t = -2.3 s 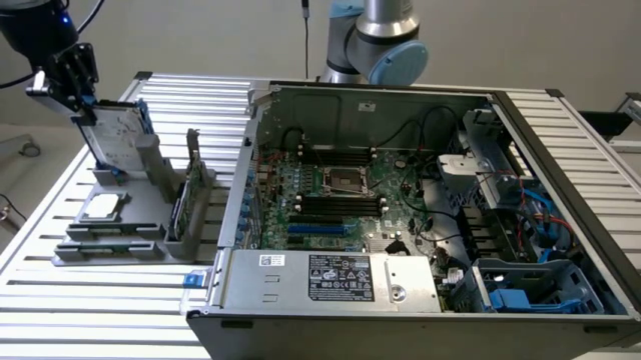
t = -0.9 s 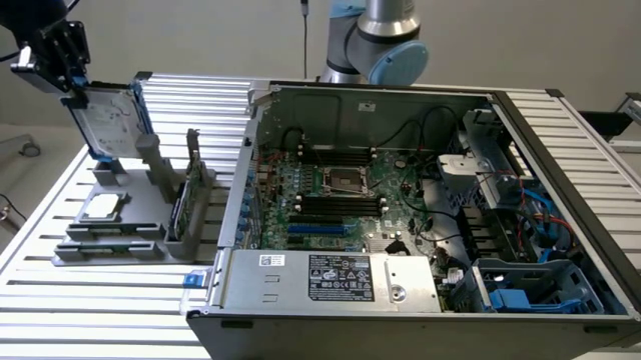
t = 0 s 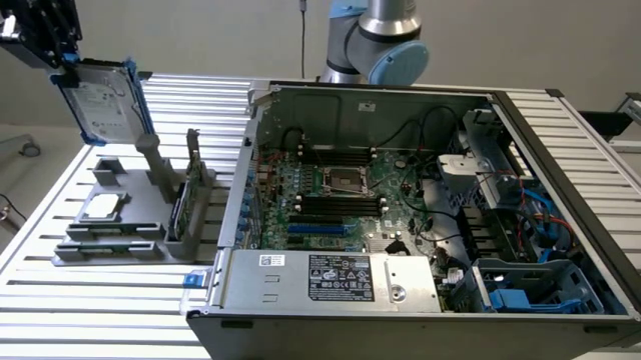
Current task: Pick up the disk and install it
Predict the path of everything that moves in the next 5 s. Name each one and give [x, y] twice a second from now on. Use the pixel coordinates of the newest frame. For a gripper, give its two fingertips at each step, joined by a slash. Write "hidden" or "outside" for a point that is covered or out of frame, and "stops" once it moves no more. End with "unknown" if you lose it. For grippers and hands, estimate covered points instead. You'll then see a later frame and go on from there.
hard disk in blue caddy: [106, 103] [114, 90] [122, 78] [131, 63] [143, 51] [156, 42] [171, 42] [188, 43] [206, 46] [224, 49] [239, 51]
gripper: [82, 81]/[76, 90] [90, 68]/[84, 77] [99, 53]/[93, 62] [109, 38]/[103, 46] [119, 21]/[113, 30] [133, 12]/[127, 21] [149, 11]/[144, 19] [165, 14]/[161, 23] [182, 17]/[178, 26] [199, 21]/[196, 30] [217, 24]/[214, 34]

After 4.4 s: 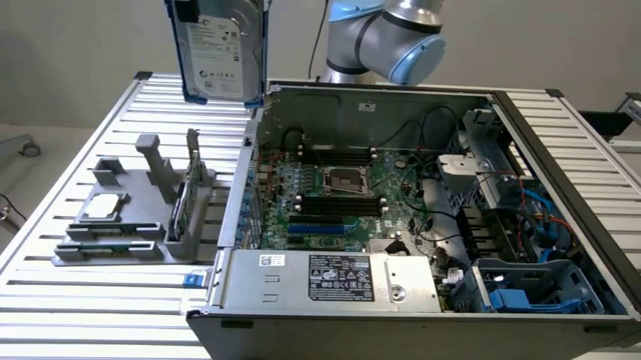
hard disk in blue caddy: [220, 48] [236, 51] [251, 54] [265, 57] [280, 62] [297, 67] [317, 71] [338, 76] [357, 82] [372, 88] [385, 95]
gripper: [196, 20]/[192, 29] [213, 24]/[211, 33] [231, 27]/[229, 37] [242, 32]/[240, 43] [252, 38]/[250, 49] [271, 42]/[271, 53] [291, 46]/[292, 57] [312, 50]/[313, 61] [333, 54]/[335, 65] [346, 60]/[349, 72] [357, 69]/[360, 82]

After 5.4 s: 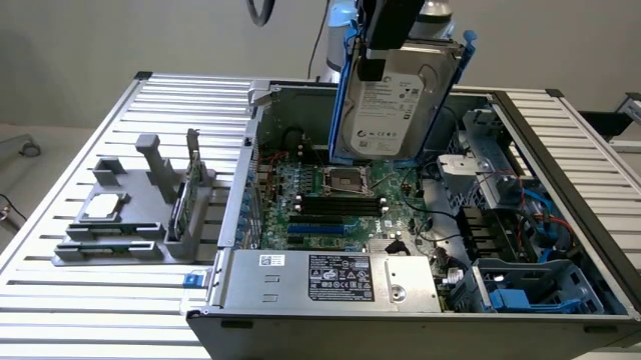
hard disk in blue caddy: [395, 101] [409, 109] [423, 117] [437, 125] [452, 133] [469, 142] [485, 150] [501, 159] [512, 166] [524, 173] [530, 181]
gripper: [366, 76]/[369, 90] [377, 85]/[382, 99] [390, 94]/[395, 108] [404, 102]/[410, 118] [419, 111]/[425, 127] [434, 119]/[442, 136] [450, 128]/[458, 146] [464, 136]/[473, 155] [477, 144]/[488, 164] [486, 151]/[497, 171] [490, 159]/[502, 179]

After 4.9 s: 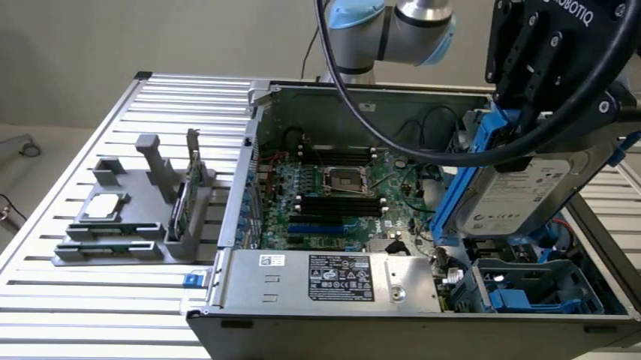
hard disk in blue caddy: [529, 179] [535, 187] [546, 195] [560, 202] [582, 208] [599, 214] [602, 221] [600, 229] [595, 235] [592, 239] [588, 236]
gripper: [490, 157]/[501, 178] [494, 165]/[506, 186] [500, 173]/[512, 195] [517, 180]/[531, 202] [543, 184]/[558, 207] [564, 189]/[580, 212] [565, 196]/[581, 220] [564, 203]/[579, 226] [559, 209]/[574, 232] [556, 212]/[570, 235] [553, 209]/[567, 232]

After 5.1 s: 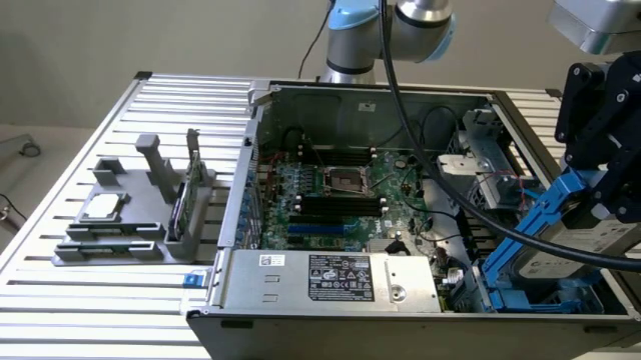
hard disk in blue caddy: [587, 235] [587, 236] [585, 239] [582, 241] [580, 241] [578, 242] [574, 245] [570, 249] [561, 257] [545, 272] [528, 286]
gripper: [553, 208]/[566, 231] [553, 209]/[567, 231] [551, 212]/[564, 234] [548, 213]/[562, 235] [547, 212]/[560, 234] [545, 213]/[558, 235] [543, 215]/[555, 237] [539, 217]/[552, 238] [536, 219]/[548, 240] [532, 219]/[546, 244] [528, 217]/[546, 251]

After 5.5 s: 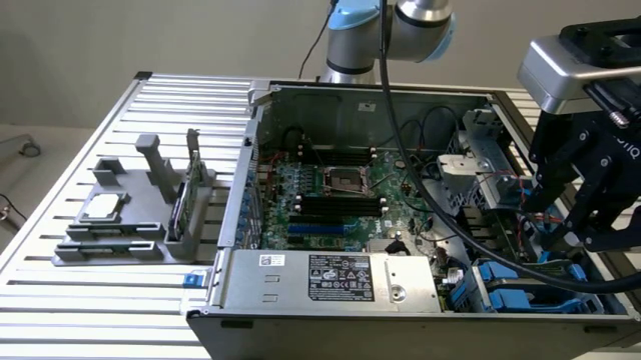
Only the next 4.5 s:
gripper: [527, 218]/[545, 252] [529, 223]/[542, 247] [531, 228]/[539, 242] [531, 228]/[539, 242] [531, 228]/[539, 242] [532, 228]/[539, 243] [532, 228]/[539, 242] stops

